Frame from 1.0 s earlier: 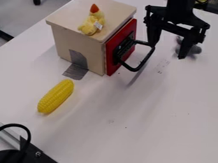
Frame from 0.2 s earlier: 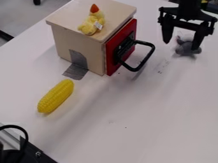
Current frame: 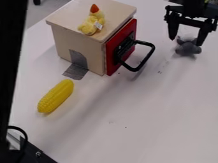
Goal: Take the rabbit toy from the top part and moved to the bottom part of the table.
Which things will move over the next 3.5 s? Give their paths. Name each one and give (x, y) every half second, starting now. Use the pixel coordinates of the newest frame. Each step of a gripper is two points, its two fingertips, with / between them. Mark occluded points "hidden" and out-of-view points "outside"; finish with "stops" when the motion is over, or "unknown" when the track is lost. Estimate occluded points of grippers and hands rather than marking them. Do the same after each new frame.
gray plush rabbit: (188, 46) (188, 46) (189, 45) (186, 39) (184, 34) (169, 38) (128, 81) (92, 108)
black robot gripper: (172, 39)/(198, 46) (177, 41)/(201, 47) (181, 43)/(205, 44) (179, 40)/(200, 43) (176, 38)/(195, 41) (161, 44)/(180, 48) (121, 86)/(142, 91) (85, 112)/(107, 117)

